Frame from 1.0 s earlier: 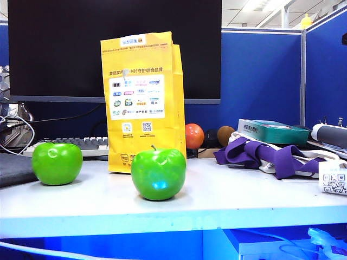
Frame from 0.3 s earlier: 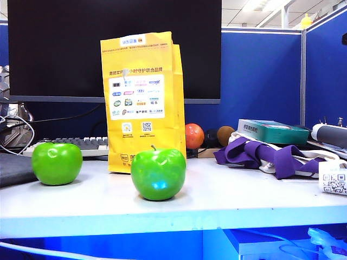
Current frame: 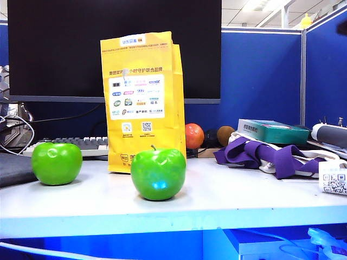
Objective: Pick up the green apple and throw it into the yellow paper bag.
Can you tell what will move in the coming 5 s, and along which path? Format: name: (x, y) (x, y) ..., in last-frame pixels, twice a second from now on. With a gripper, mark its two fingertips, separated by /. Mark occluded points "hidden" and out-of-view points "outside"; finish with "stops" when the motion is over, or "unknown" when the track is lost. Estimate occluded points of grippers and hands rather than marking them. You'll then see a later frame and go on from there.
green apple: (158, 174) (158, 174) (158, 174) (158, 174) (158, 174) (158, 174) (158, 174) (156, 173) (136, 106) (132, 22) (144, 12)
robot's left gripper: outside outside outside (7, 23)/(38, 7) outside/(22, 42) (29, 63)/(57, 42) (56, 94)/(83, 72) (56, 93)/(83, 72) (48, 84)/(79, 75) (61, 36)/(92, 30) (70, 18)/(99, 10)
robot's right gripper: outside outside outside (229, 23)/(254, 59) (175, 87)/(203, 107) (172, 133)/(201, 147) (153, 136)/(183, 151) (146, 159)/(174, 170) (135, 121)/(158, 135) outside (140, 6)/(160, 9)

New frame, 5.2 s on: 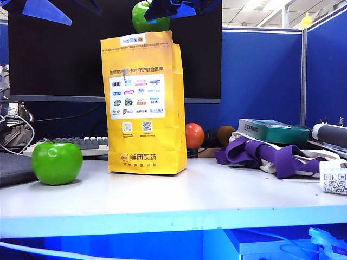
yellow paper bag: (144, 104) (154, 104) (160, 105) stops
robot's left gripper: (71, 20)/(100, 10) (72, 18)/(101, 7) outside outside outside outside outside outside outside outside outside
robot's right gripper: (143, 9)/(163, 11) outside/(165, 1) outside outside outside (304, 21)/(343, 36) (322, 42)/(340, 44) (330, 48)/(332, 48) (330, 63)/(332, 63) outside outside

